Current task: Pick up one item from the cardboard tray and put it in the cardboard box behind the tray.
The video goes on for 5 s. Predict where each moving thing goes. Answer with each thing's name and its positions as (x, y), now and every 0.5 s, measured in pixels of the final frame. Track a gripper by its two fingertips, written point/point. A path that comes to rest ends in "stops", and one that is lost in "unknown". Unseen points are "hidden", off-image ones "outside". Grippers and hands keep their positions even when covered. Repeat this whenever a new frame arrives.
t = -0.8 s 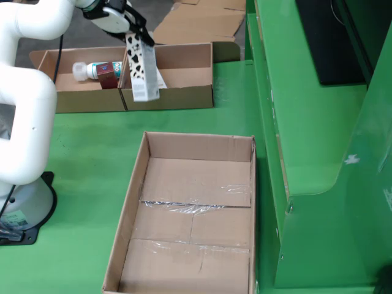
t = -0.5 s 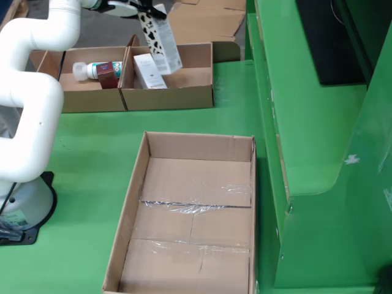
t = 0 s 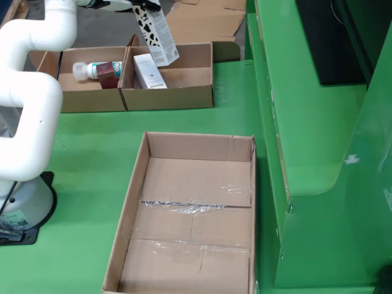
cow-print carton: (156, 32) (156, 32) (160, 44) (167, 60) (170, 65) (170, 65) (170, 65) (168, 68) (166, 66) stops
robot's right gripper: (149, 11)/(161, 8) (149, 11)/(161, 8) (149, 11)/(161, 8) (165, 55)/(176, 53) (165, 55)/(176, 53) (165, 55)/(176, 53) (160, 55)/(178, 51) (153, 60)/(179, 54) stops

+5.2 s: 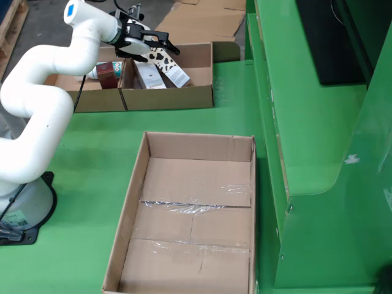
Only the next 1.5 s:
robot's right gripper: (151, 59)/(179, 54) (151, 59)/(179, 53) (140, 30)/(170, 25) (132, 13)/(165, 25)

